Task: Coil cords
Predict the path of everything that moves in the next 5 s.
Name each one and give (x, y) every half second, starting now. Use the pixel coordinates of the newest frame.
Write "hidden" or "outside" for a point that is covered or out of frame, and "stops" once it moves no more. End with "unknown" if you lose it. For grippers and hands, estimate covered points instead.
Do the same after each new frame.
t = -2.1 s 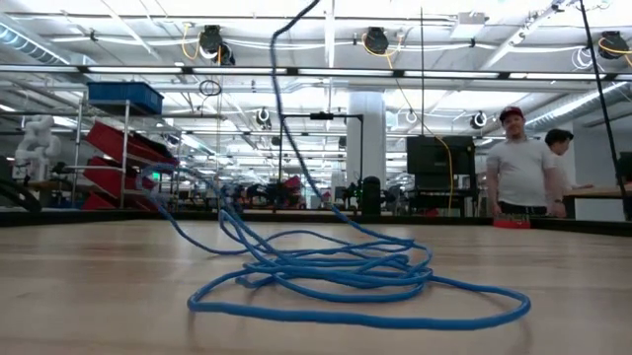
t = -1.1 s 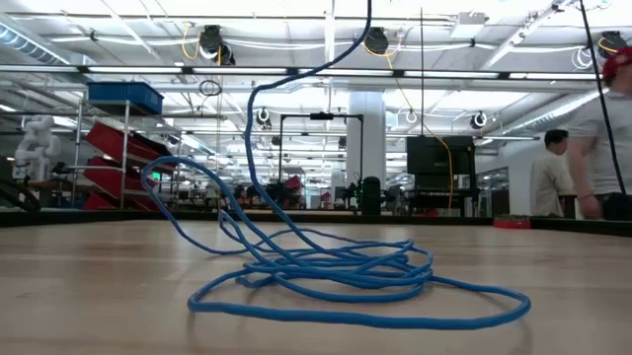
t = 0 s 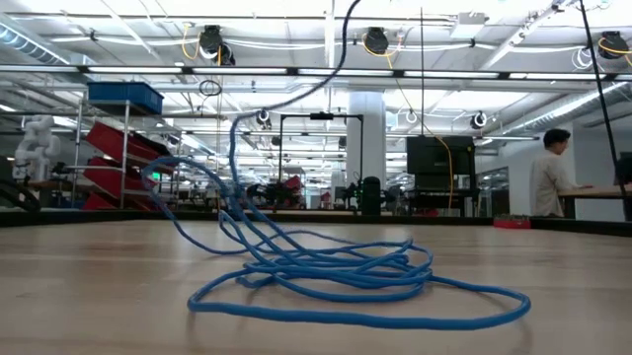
blue cord: (313, 253) (312, 256) (310, 253) (314, 252) (319, 254) (328, 258) (332, 258) (321, 253) (310, 248) stops

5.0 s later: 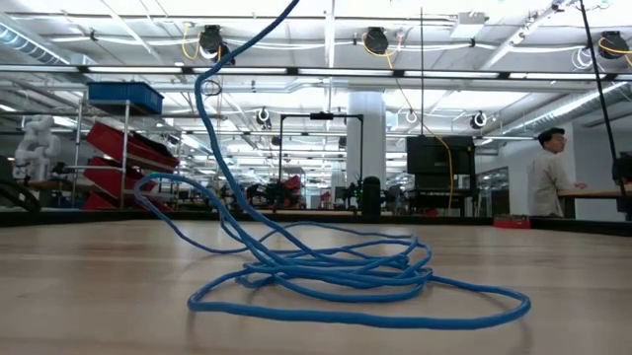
blue cord: (307, 248) (308, 249) (311, 253) (318, 261) (322, 265) (319, 255) (321, 256) (324, 256) (321, 255) (316, 251) (313, 250)

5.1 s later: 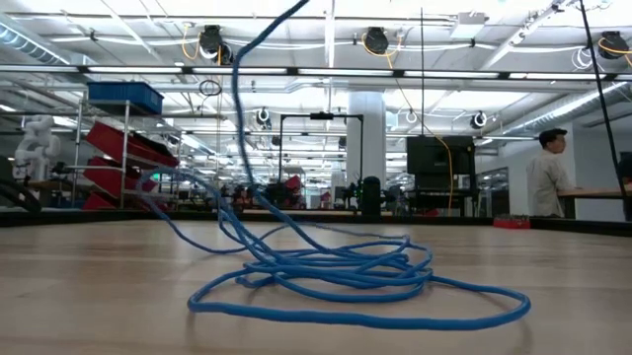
blue cord: (313, 249) (316, 255) (322, 270) (338, 254) (339, 254) (339, 253) (333, 258) (326, 265) (319, 267) (314, 261) (311, 262)

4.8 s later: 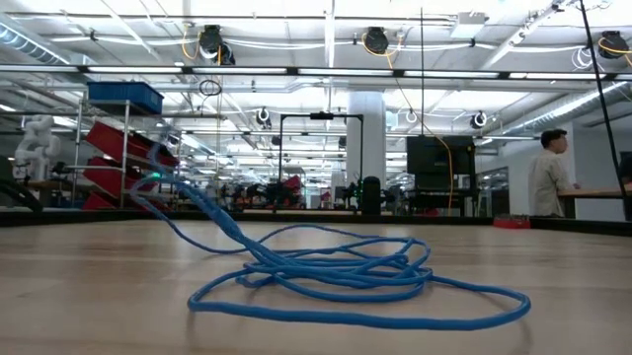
blue cord: (312, 265) (310, 256) (310, 256) (312, 256) (310, 251) (315, 249) (320, 251) (320, 251) (322, 253) (321, 253) (327, 256)

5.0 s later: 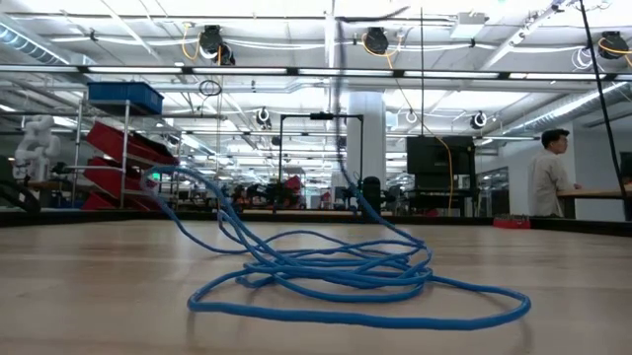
blue cord: (327, 256) (327, 255) (328, 254) (328, 254) (331, 252) (334, 249) stops

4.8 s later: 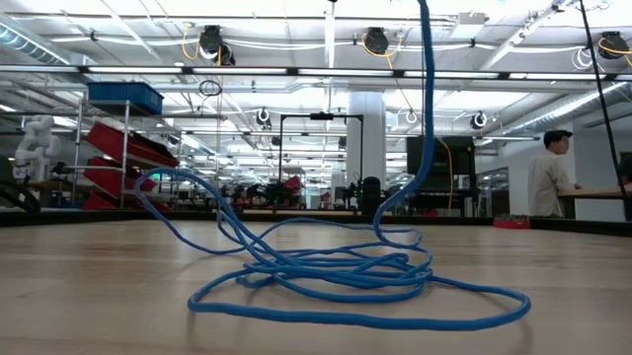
blue cord: (338, 247) (333, 250) (328, 254) (323, 257) (318, 258) (315, 259) (314, 260) (313, 260) (312, 258) stops

